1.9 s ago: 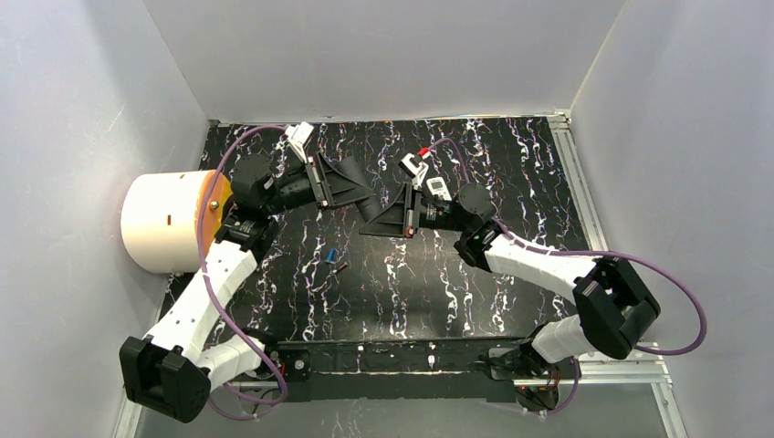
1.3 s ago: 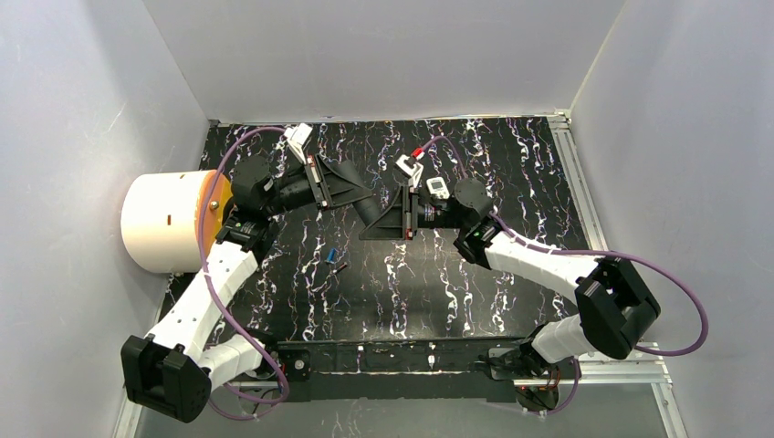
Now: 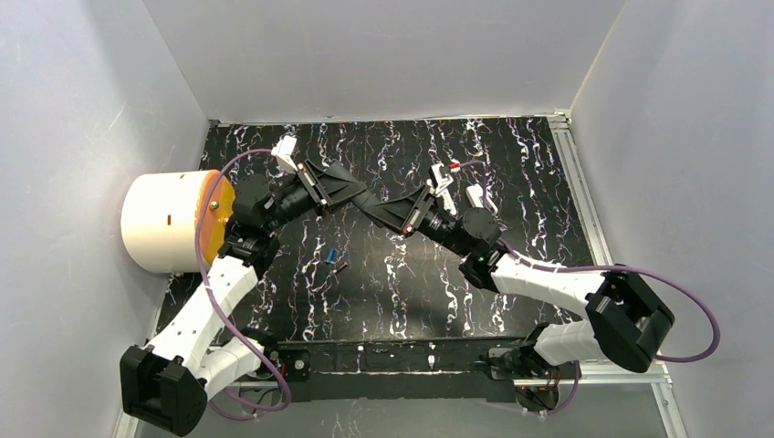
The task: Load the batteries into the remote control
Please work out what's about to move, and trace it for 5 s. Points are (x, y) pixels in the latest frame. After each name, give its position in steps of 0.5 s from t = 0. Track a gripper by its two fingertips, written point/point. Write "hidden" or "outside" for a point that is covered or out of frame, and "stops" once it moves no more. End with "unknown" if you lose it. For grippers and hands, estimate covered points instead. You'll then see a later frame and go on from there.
black remote control: (356, 195) (357, 208) (352, 202) (349, 200) (350, 200) (350, 201) (347, 205) (344, 211) (341, 219) (347, 218) (352, 217)
black battery cover: (373, 214) (376, 226) (373, 219) (372, 215) (373, 216) (373, 218) (372, 219) (376, 219) (412, 235) (421, 263) (421, 263)
robot's left gripper: (363, 185)/(363, 183) (360, 195)/(360, 194) (351, 188)/(351, 186) (348, 189)/(348, 187) (351, 190)/(351, 189) (353, 192)/(354, 191) (353, 198)/(354, 198) (353, 204)/(355, 204) (348, 213)/(349, 213) (355, 213)/(357, 213) (359, 212)/(361, 212)
robot's right gripper: (367, 207)/(367, 208) (371, 219)/(371, 220) (360, 208)/(361, 210) (359, 204)/(365, 216) (375, 213)/(380, 221) (376, 217)/(378, 220) (376, 220)/(378, 223) (379, 215)/(381, 217) (420, 235)/(422, 237) (426, 260)/(428, 263) (425, 243)/(442, 258)

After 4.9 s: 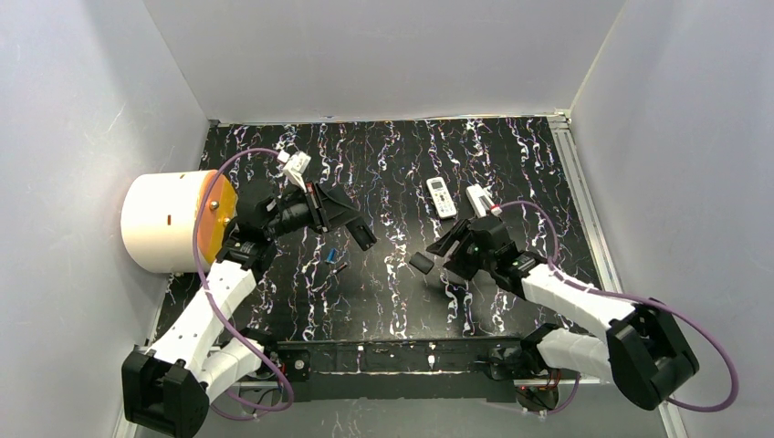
black remote control: (352, 217) (356, 221) (356, 226) (354, 217) (352, 211) (308, 218) (268, 236) (258, 240) stops
robot's left gripper: (359, 212)/(360, 212) (365, 218)/(366, 218) (365, 222)/(365, 223) (358, 199)/(362, 206) (355, 190)/(355, 191) (290, 200)/(292, 200) (262, 220)/(263, 219) (250, 224)/(252, 223) stops
robot's right gripper: (428, 248)/(445, 264) (379, 230)/(386, 230) (359, 248)/(359, 248) (357, 239)/(357, 238) (357, 246)/(359, 239) (356, 230)/(372, 229) (327, 246)/(350, 242) (319, 256)/(339, 250) (322, 258)/(340, 251) (327, 255)/(338, 251) (331, 254)/(335, 252)

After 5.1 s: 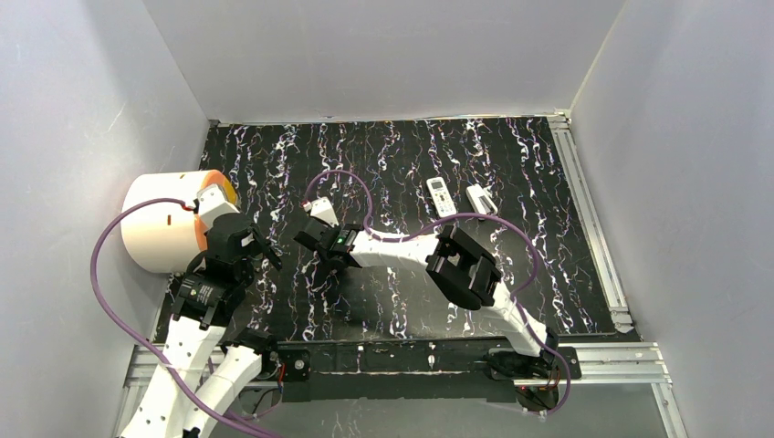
black remote control: (259, 242) (259, 242) (300, 236) (341, 230) (365, 214) (373, 202) (374, 196) (376, 188) stops
blue battery: hidden hidden hidden hidden (405, 185) (393, 188) (385, 195) (382, 199) (384, 199) stops
robot's left gripper: (253, 226)/(255, 225) (251, 226)/(253, 225) (281, 222)/(283, 221) (347, 213)/(348, 212) (372, 200)/(373, 200) (379, 183)/(379, 182) (377, 175)/(378, 174) (378, 170)/(379, 169) (378, 166)/(378, 165) stops
robot's right gripper: (330, 255)/(335, 253) (332, 254)/(335, 253) (358, 231)/(361, 230) (398, 197)/(402, 197) (407, 180)/(410, 180) (392, 184)/(394, 183) (383, 192)/(385, 191) (378, 193)/(381, 191) (382, 193)/(385, 191) (384, 194)/(387, 193) (388, 198)/(390, 196)

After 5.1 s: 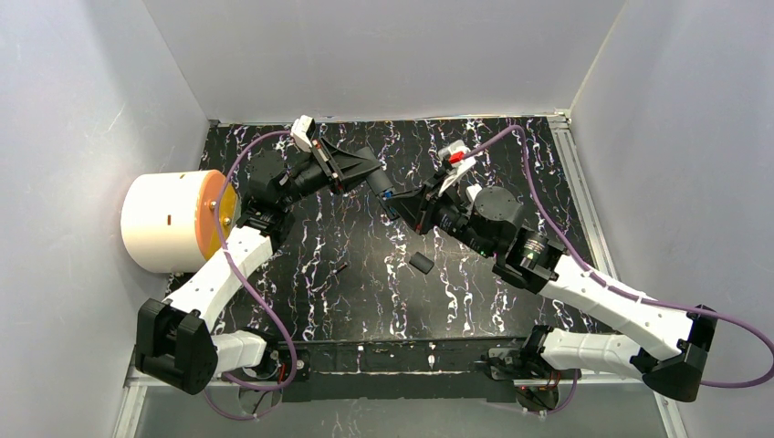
robot's right gripper: (388, 198)/(390, 197) (385, 199)/(388, 198) (386, 200)/(388, 199) (384, 203)/(386, 201) stops

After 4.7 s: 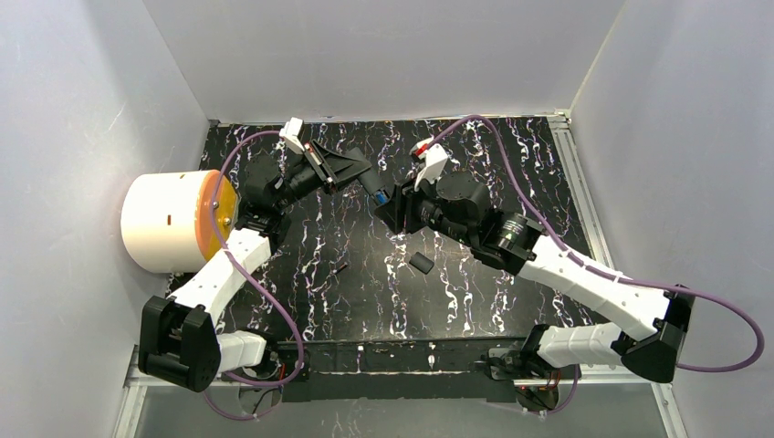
black remote control: (373, 183) (374, 179) (374, 178) (371, 179) (369, 179) (369, 180) (369, 180) (370, 183) (371, 187) (370, 189) (367, 200)
blue battery: (381, 200) (385, 196) (386, 197) (385, 200) (384, 203) (382, 204) (382, 205) (384, 208) (383, 212) (380, 214) (376, 225)
robot's left gripper: (369, 164)/(369, 163) (369, 162)/(369, 161) (368, 161)/(368, 160) (368, 161)/(368, 160) (367, 161)/(367, 160) (367, 163)/(367, 162) (367, 163)/(367, 162) (367, 163)/(367, 162) (369, 168)/(369, 168) (370, 171)/(370, 170) (368, 180)/(368, 180)
robot's right gripper: (376, 210)/(391, 203) (382, 205)/(398, 198) (394, 204)/(417, 198) (390, 198)/(411, 203) (377, 186)/(388, 199) (374, 186)/(381, 197) (373, 190)/(375, 193) (371, 189)/(375, 194) (379, 201)/(382, 204) (377, 208)/(378, 208) (386, 211)/(391, 209)

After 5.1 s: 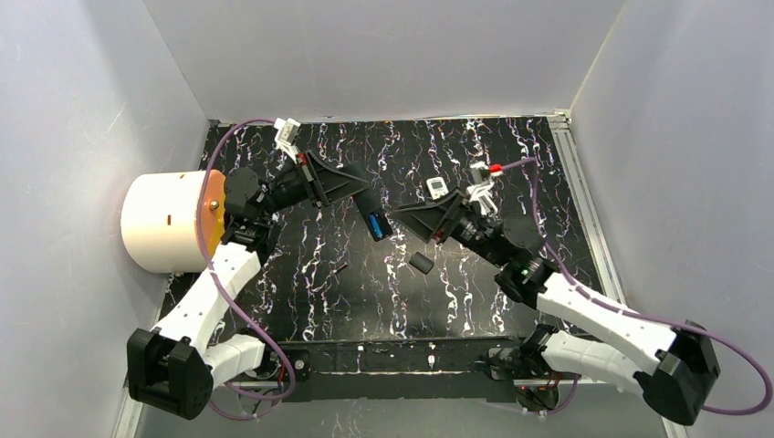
black remote control: (366, 202) (359, 221) (353, 231) (346, 241) (346, 254) (347, 262) (343, 257) (311, 237) (298, 240) stops
blue battery: (375, 226) (366, 244) (360, 253) (354, 261) (352, 274) (351, 288) (348, 283) (323, 258) (308, 259) stops
robot's left gripper: (368, 182)/(368, 182) (363, 206)/(363, 208) (359, 223)/(359, 225) (354, 231)/(354, 233) (354, 236)/(354, 238) (354, 243)/(354, 244) (355, 240)/(355, 241) (312, 220)/(314, 220) (297, 223)/(299, 223) (303, 224)/(306, 224) (288, 224)/(290, 223)
robot's right gripper: (394, 211)/(399, 207) (414, 203)/(429, 208) (396, 222)/(413, 228) (361, 244)/(379, 251) (344, 266)/(360, 274) (341, 266)/(359, 275) (338, 263)/(356, 272) (336, 262)/(355, 267) (332, 255)/(353, 246) (338, 252)/(361, 248) (334, 265)/(356, 264)

